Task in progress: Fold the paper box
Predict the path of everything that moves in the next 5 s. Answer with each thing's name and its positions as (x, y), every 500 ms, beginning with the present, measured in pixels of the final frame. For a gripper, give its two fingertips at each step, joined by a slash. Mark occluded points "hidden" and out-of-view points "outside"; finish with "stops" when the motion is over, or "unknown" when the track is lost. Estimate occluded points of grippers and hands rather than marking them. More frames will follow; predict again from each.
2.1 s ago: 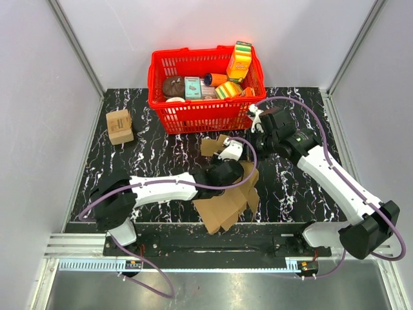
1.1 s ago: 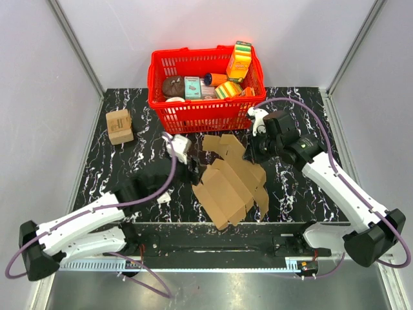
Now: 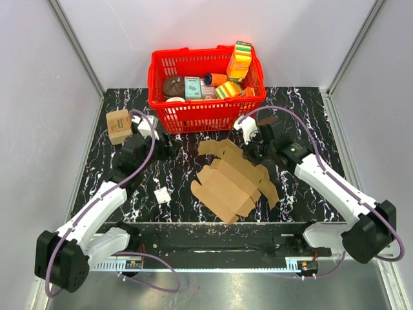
brown cardboard box blank: (233, 181) (241, 171) (239, 175) (235, 185) (235, 187) (234, 189) (230, 189) (229, 190) stops
robot's left gripper: (167, 142)/(181, 143) (168, 141)/(181, 141) (165, 145)/(179, 145) (164, 152)/(178, 152) (168, 149)/(181, 150) (176, 150)/(189, 153) (185, 154)/(196, 159) (186, 156)/(197, 161) (195, 162)/(204, 168) (199, 166)/(207, 173) (202, 166)/(212, 177)
robot's right gripper: (243, 155)/(243, 155) (253, 147)/(253, 147) (248, 152)/(248, 152) (242, 159)/(242, 159) (239, 157)/(239, 157) (239, 160)/(239, 160) (234, 160)/(234, 160) (233, 162)/(233, 162) stops

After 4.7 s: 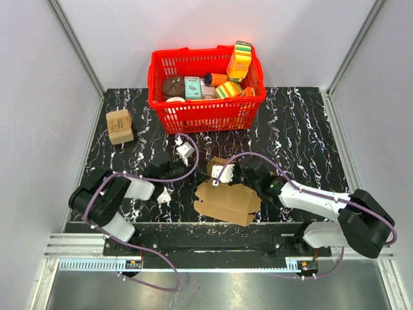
brown cardboard box blank: (230, 192) (229, 194) (229, 198) (229, 200) (230, 198) (229, 200) (228, 202) stops
robot's left gripper: (201, 166)/(210, 175) (204, 165)/(213, 176) (204, 166)/(214, 177) (205, 167)/(214, 178) (206, 170)/(215, 181) (204, 171)/(214, 183) (202, 176)/(214, 187) (200, 177)/(212, 188) (201, 177)/(213, 188) (203, 175)/(214, 186) (207, 173)/(214, 180)
robot's right gripper: (234, 163)/(234, 163) (234, 164)/(234, 164) (234, 167)/(234, 167) (233, 170)/(233, 170) (230, 170)/(230, 170) (229, 175)/(229, 175) (228, 176)/(228, 176) stops

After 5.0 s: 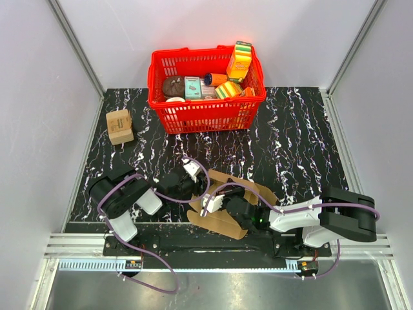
brown cardboard box blank: (228, 203) (227, 204) (225, 205) (223, 205) (221, 206) (221, 206) stops
robot's left gripper: (207, 173)/(214, 180) (209, 175)/(213, 179) (209, 175)/(212, 178) (210, 175)/(213, 179) (208, 175)/(212, 179) (208, 175)/(212, 179) (208, 175)/(211, 178) (208, 175)/(209, 176) (206, 176)/(210, 180) (202, 177)/(210, 186) (198, 183)/(208, 193)
robot's right gripper: (228, 179)/(228, 179) (227, 179)/(227, 179) (225, 183)/(226, 181) (216, 189)/(223, 176) (231, 167)/(237, 164) (228, 177)/(228, 177) (224, 182)/(224, 182) (224, 186)/(224, 186) (220, 186)/(220, 186) stops

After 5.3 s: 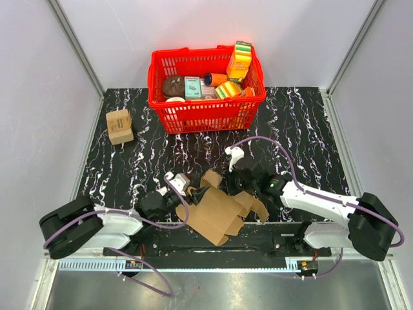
brown cardboard box blank: (217, 207) (217, 207) (217, 207) (216, 207) (216, 207) (216, 207) (215, 207) (214, 204) (215, 203) (218, 201) (221, 197)
robot's left gripper: (200, 174)/(210, 184) (193, 173)/(204, 184) (192, 168)/(204, 178) (194, 160)/(207, 170) (191, 158)/(205, 169) (229, 132)/(239, 144) (235, 154)/(240, 162) (234, 166)/(237, 173) (232, 169)/(235, 176) (224, 170)/(227, 175) (210, 163)/(214, 166)
robot's right gripper: (219, 186)/(220, 186) (222, 178)/(226, 176) (248, 186)/(257, 185) (255, 202)/(267, 203) (257, 206)/(263, 206) (256, 207)/(262, 208) (257, 210)/(260, 210) (258, 208)/(258, 208) (259, 194)/(259, 194) (252, 179)/(252, 179) (252, 169)/(252, 169)

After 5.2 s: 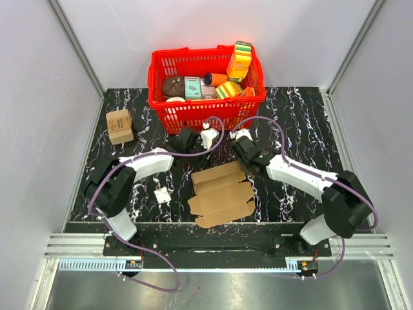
robot's left gripper: (206, 161)/(210, 164) (199, 157)/(204, 160) (193, 150)/(199, 153) (205, 153)/(213, 162) (213, 161)/(217, 168) (219, 168)/(222, 175) (220, 167)/(223, 175) (216, 162)/(219, 168) (216, 165)/(219, 170) stops
robot's right gripper: (251, 166)/(253, 165) (250, 164)/(258, 161) (243, 159)/(250, 159) (244, 164)/(251, 165) (245, 168)/(250, 170) (248, 173)/(252, 175) (251, 175)/(254, 176) (251, 175)/(255, 176) (253, 171)/(257, 173) (251, 163)/(253, 163) (257, 156)/(259, 156)

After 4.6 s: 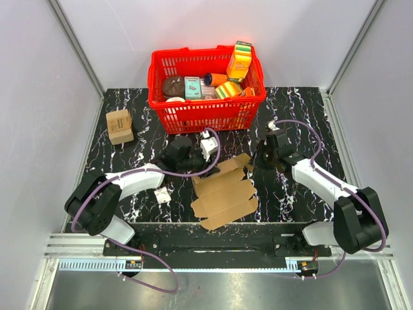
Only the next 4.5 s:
robot's right gripper: (250, 163)/(253, 164) (251, 151)/(251, 151) (245, 161)/(245, 161) (242, 163)/(242, 163) (237, 166)/(237, 166) (235, 169)/(235, 169) (239, 171)/(239, 171) (250, 172)/(250, 172) (248, 175)/(248, 175) (243, 173)/(243, 173)

